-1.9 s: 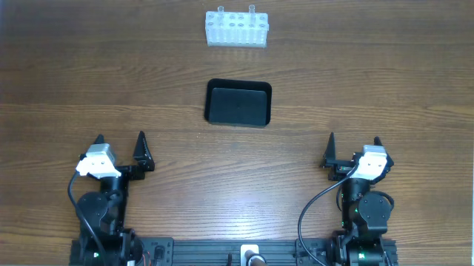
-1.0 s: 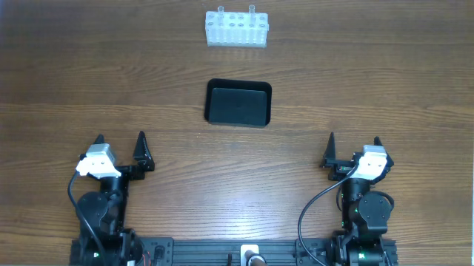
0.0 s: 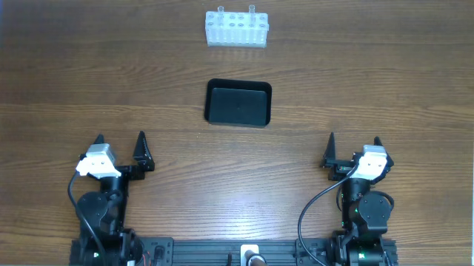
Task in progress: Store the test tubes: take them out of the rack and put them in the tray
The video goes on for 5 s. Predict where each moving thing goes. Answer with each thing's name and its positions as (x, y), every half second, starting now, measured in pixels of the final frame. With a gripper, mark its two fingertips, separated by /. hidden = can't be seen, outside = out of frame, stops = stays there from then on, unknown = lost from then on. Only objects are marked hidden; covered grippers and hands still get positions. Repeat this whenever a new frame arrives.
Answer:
robot's left gripper: (104, 135)/(142, 132) (104, 135)/(142, 132) (105, 137)/(142, 133) (96, 109)/(137, 105) (140, 73)/(182, 78) (172, 53)/(215, 59) (195, 34)/(234, 39) (198, 20)/(235, 22) (206, 15)/(240, 16) (204, 10)/(238, 11) (206, 8)/(238, 9)

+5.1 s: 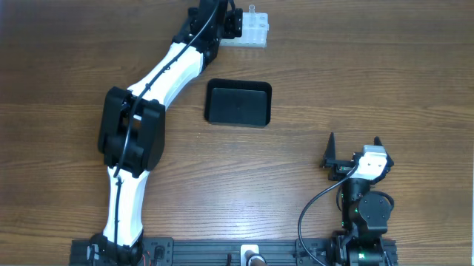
clear test tube: hidden hidden hidden hidden hidden hidden (218, 22) (215, 53) (210, 88) (211, 99) (216, 97)
robot's left gripper: (207, 10)/(237, 11) (214, 12)/(230, 12) (219, 12)/(226, 12) (221, 12)/(224, 12) (222, 10)/(226, 10) (222, 6)/(226, 6) outside (213, 44)/(218, 45) (207, 80)/(212, 80) (213, 78)/(217, 78) (219, 78)/(223, 78)

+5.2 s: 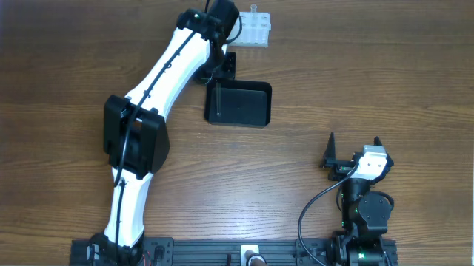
clear test tube: (218, 96) (218, 102) (221, 104) (225, 105) (230, 105) stops
robot's left gripper: (220, 79)/(224, 79) (220, 86)/(224, 86) (220, 85)/(228, 85) (218, 86)/(228, 86) (216, 40)/(236, 40) outside outside/(241, 1) outside (210, 1)/(237, 2) (213, 1)/(235, 2) (222, 2)/(228, 2)

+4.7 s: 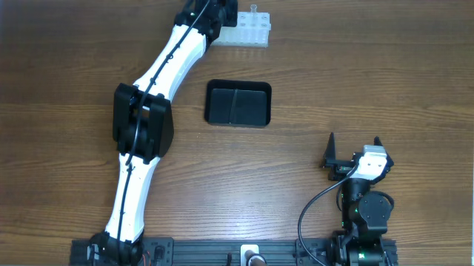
clear test tube: hidden hidden hidden hidden hidden hidden hidden (215, 47) (214, 73) (210, 95) (218, 90)
robot's left gripper: (217, 2)/(232, 2) (223, 2)/(228, 2) (224, 2)/(227, 2) (224, 3)/(228, 3) (224, 3)/(227, 3) outside outside outside (215, 52)/(219, 52) (212, 74)/(216, 74) (221, 71)/(225, 71)

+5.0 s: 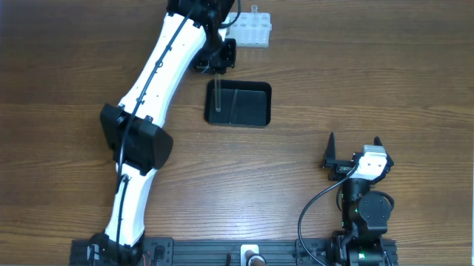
clear test tube: (218, 90) (219, 95) (221, 99) (222, 102) (225, 103) (229, 103) stops
robot's left gripper: (221, 71)/(225, 71) (223, 83)/(227, 83) (225, 84)/(228, 84) (226, 87)/(229, 87) (226, 85)/(231, 85) (226, 86)/(232, 86) (226, 64)/(239, 64) (197, 30)/(224, 29) (180, 20)/(220, 17) (167, 50)/(209, 48) (146, 67)/(185, 63)

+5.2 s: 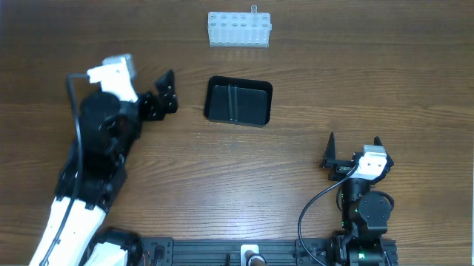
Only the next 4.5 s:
robot's left gripper: (129, 75)/(168, 71) (96, 89)/(135, 84) (85, 116)/(123, 112) (87, 124)/(124, 118) (97, 137)/(132, 129) (106, 135)/(144, 132) stops

